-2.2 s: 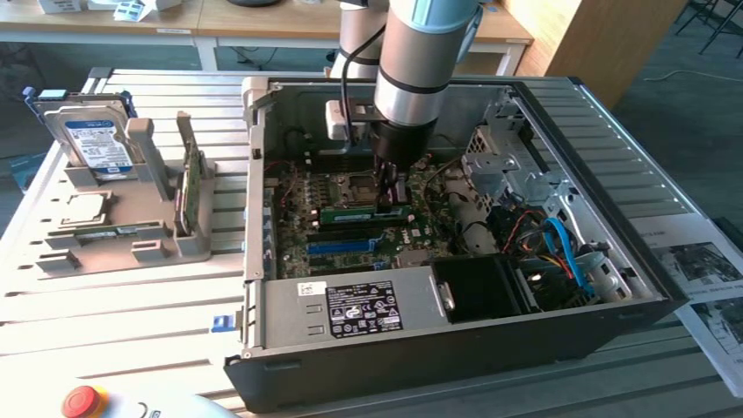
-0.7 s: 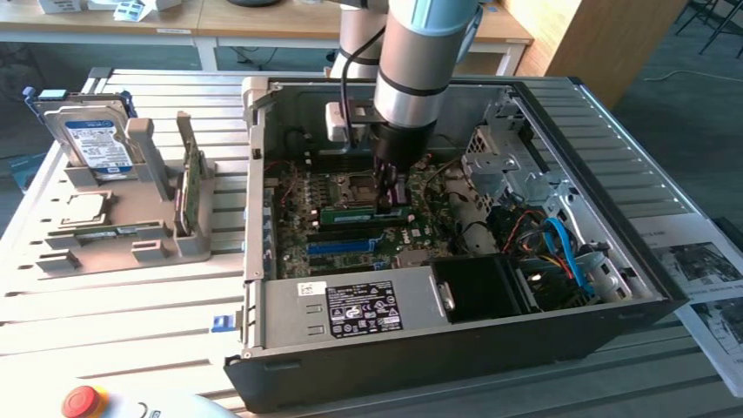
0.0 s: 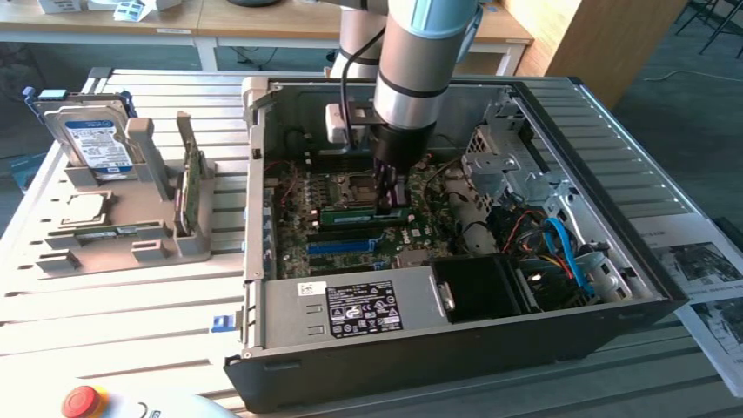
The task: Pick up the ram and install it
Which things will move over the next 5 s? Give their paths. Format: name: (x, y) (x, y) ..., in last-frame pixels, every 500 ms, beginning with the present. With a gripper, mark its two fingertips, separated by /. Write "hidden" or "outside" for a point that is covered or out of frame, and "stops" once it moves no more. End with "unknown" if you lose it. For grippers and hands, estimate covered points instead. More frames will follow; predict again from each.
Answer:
gripper: (379, 213)/(379, 214) (379, 213)/(379, 214) (379, 213)/(379, 214) (379, 213)/(379, 214) (378, 207)/(381, 220) (377, 202)/(382, 223) (377, 202)/(382, 223) (378, 199)/(382, 220) (379, 193)/(383, 214) (380, 186)/(385, 207) (381, 180)/(386, 201)

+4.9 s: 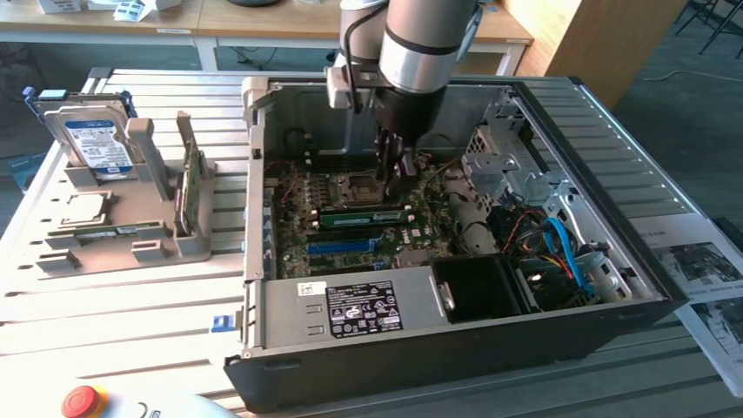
gripper: (381, 181)/(386, 202) (382, 175)/(387, 196) (384, 169)/(389, 191) (385, 164)/(390, 186) (386, 159)/(391, 180) (387, 153)/(392, 175) (388, 149)/(394, 170) (388, 146)/(394, 168) stops

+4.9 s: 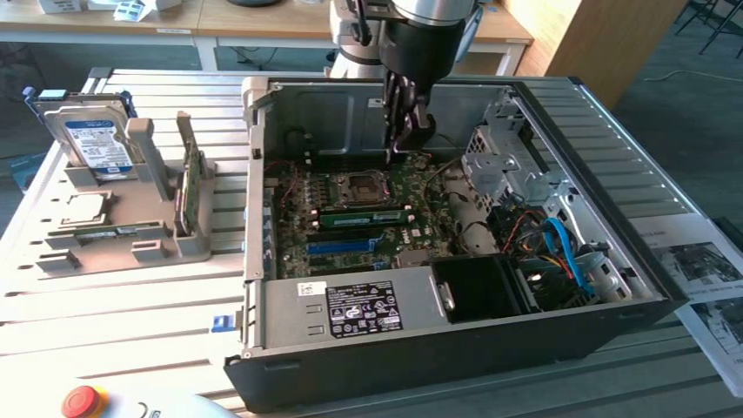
gripper: (389, 146)/(394, 166) (390, 153)/(392, 160) (391, 156)/(391, 156) (391, 155)/(391, 156) (391, 155)/(391, 156) (392, 156)/(392, 156) (412, 163)/(412, 163) (420, 165)/(420, 165) (421, 165)/(421, 165) (421, 167)/(421, 168) (419, 173)/(419, 173)

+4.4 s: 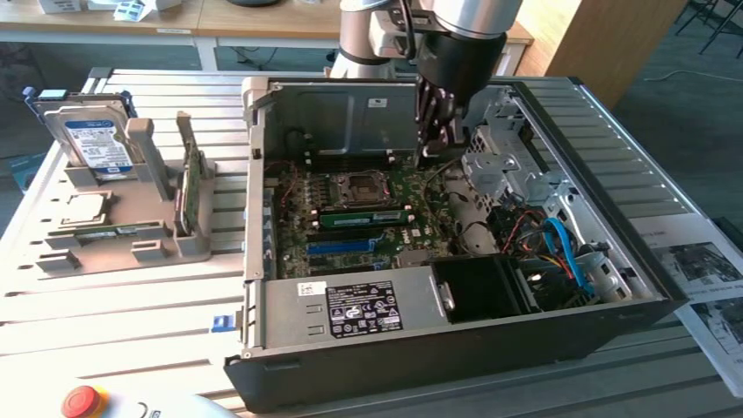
gripper: (421, 166)/(421, 167) (419, 172)/(420, 172) (418, 177)/(418, 177) (417, 181)/(417, 182) (415, 186)/(415, 187) (414, 191)/(414, 191) (412, 196)/(413, 196) (411, 200)/(411, 200) (410, 204)/(410, 205) stops

